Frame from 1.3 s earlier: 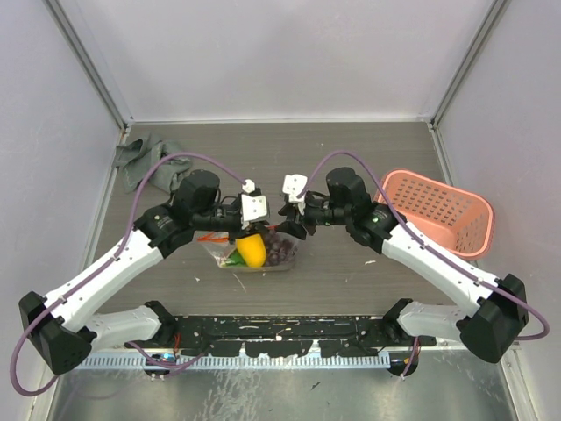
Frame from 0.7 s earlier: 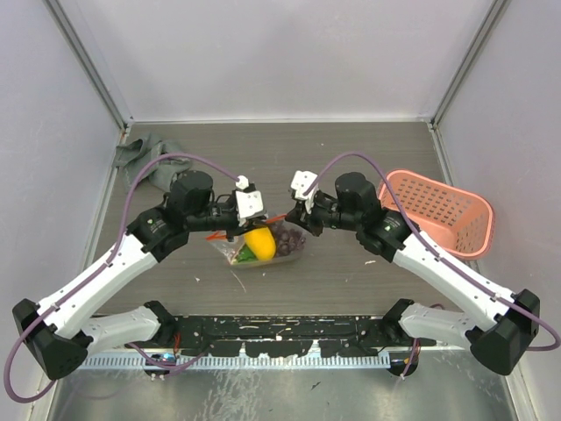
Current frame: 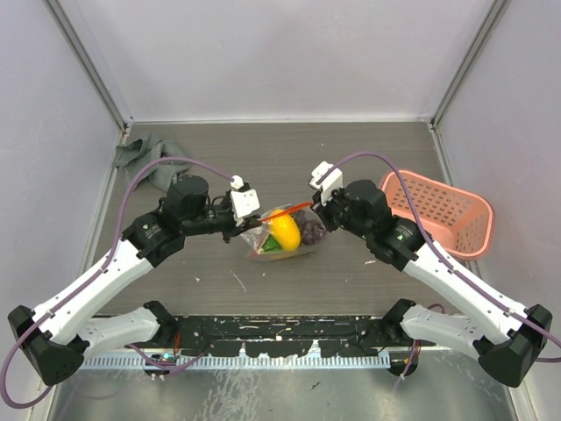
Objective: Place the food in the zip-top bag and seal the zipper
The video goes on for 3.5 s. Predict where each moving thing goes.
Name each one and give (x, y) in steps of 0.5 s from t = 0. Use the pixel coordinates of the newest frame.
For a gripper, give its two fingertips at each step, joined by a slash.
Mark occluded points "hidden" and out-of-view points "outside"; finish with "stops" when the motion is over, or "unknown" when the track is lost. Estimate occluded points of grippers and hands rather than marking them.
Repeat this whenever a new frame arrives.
clear zip-top bag of food: (286, 231) (294, 226) (291, 206) (285, 200) (277, 215) (275, 236) stops
robot's left gripper: (260, 219)/(261, 222) (255, 219)/(256, 221) (252, 201)/(254, 203) (245, 175)/(247, 177) (240, 206)/(242, 207) (233, 242)/(242, 244) (188, 221)/(215, 228) (127, 225)/(162, 228)
robot's right gripper: (313, 204)/(313, 204) (325, 198)/(325, 198) (319, 182)/(319, 182) (310, 160)/(310, 160) (305, 211)/(306, 211) (308, 237)/(313, 233) (341, 207)/(371, 198) (407, 208)/(443, 216)

